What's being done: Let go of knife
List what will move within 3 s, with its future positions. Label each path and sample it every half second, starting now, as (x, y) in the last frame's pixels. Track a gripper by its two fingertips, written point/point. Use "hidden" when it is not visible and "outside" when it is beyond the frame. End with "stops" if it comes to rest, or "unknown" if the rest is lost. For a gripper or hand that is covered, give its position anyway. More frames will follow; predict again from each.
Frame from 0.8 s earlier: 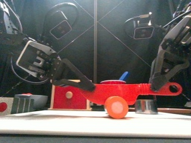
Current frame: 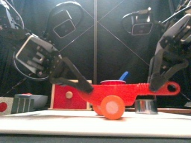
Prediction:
red toy knife: (124, 93) (126, 70) (144, 84) (168, 99) (187, 109) (182, 105) (179, 110)
toy carrot piece with green stem: (102, 105) (87, 105) (101, 105) (96, 105) (93, 105) (97, 105) (90, 105)
left gripper: (92, 90)/(92, 89) (98, 64)/(96, 63) (94, 62)/(93, 67) (95, 59)/(93, 66) stops
right gripper: (152, 91)/(150, 89) (150, 70)/(148, 68) (167, 77)/(164, 76) outside outside outside outside

